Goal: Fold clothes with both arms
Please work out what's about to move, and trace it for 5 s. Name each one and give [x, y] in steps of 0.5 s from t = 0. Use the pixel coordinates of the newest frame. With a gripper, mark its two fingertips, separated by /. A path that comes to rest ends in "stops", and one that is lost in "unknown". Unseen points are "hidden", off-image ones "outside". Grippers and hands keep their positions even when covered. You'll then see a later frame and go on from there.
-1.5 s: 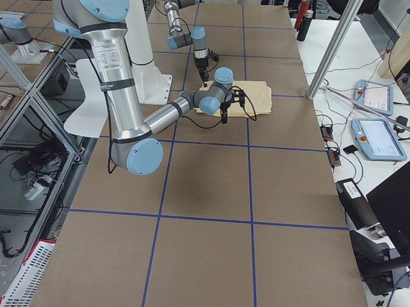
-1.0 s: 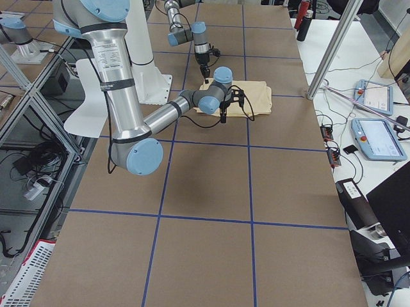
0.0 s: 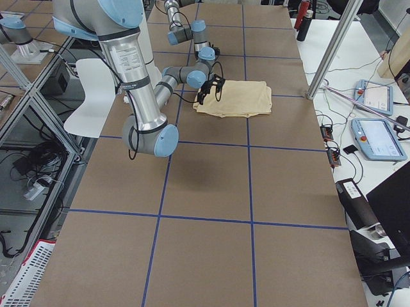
pale yellow shirt: [234, 99] [234, 99] [234, 99] [234, 99] [234, 99] [234, 99] [234, 99] [234, 99] [234, 99] [234, 98] [224, 96]
robot's left gripper: [206, 82]/[207, 82] [206, 82]/[206, 82] [206, 82]/[206, 82] [206, 82]/[206, 82] [206, 83]/[206, 83] [206, 83]/[206, 83] [206, 83]/[206, 83] [206, 83]/[206, 83] [206, 83]/[206, 83] [205, 81]/[205, 81] [191, 80]/[191, 80]
robot's right gripper: [208, 94]/[202, 104] [203, 96]/[195, 105] [200, 100]/[192, 109] [200, 102]/[192, 111] [201, 102]/[193, 110] [200, 103]/[194, 110] [200, 103]/[194, 110] [198, 106]/[197, 108] [199, 106]/[198, 107] [199, 101]/[199, 102] [193, 100]/[193, 100]

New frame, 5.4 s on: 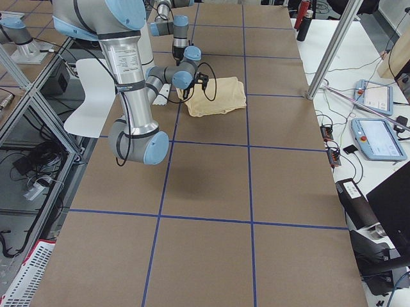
pale yellow shirt: [214, 95] [218, 94] [223, 92] [225, 92] [227, 93] stops
robot's left gripper: [179, 80]/[179, 80] [190, 73]/[190, 73] [211, 68]/[211, 68] [228, 70]/[228, 70] [232, 74]/[232, 74] [234, 76]/[235, 76] [235, 76]/[235, 76] [240, 66]/[243, 69] [238, 54]/[241, 58] stops
robot's right gripper: [186, 99]/[185, 99] [202, 96]/[202, 96] [220, 91]/[220, 92] [236, 93]/[236, 94] [241, 95]/[242, 95] [243, 93]/[243, 94] [242, 93]/[242, 93] [243, 85]/[244, 93] [234, 79]/[236, 90] [227, 83]/[230, 94] [239, 81]/[242, 91]

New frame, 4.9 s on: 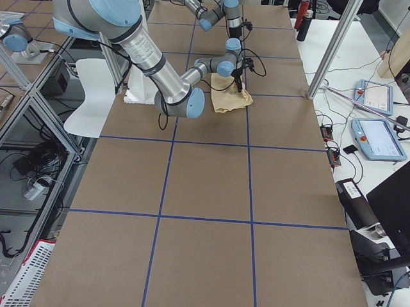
robot's left gripper: [237, 53]/[240, 57] [237, 53]/[240, 57] [239, 50]/[241, 54] [242, 33]/[243, 38] [247, 16]/[248, 21] [247, 13]/[248, 18] [244, 6]/[244, 12] outside outside stops
robot's right gripper: [236, 82]/[239, 92] [246, 81]/[249, 90] [253, 83]/[257, 92] [268, 101]/[274, 111] [278, 126]/[284, 140] [277, 152]/[282, 168] [269, 186]/[274, 202] [266, 192]/[271, 211] [258, 191]/[260, 212] [250, 197]/[251, 219] [248, 198]/[249, 221]

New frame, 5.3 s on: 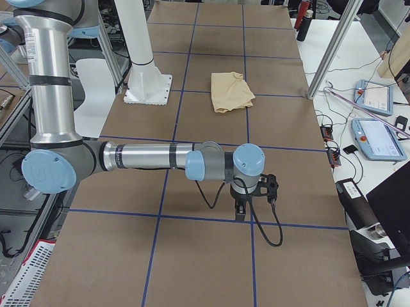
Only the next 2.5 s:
robot's right gripper: [239, 193]/[239, 216] [237, 195]/[237, 218] [234, 200]/[234, 223] stops

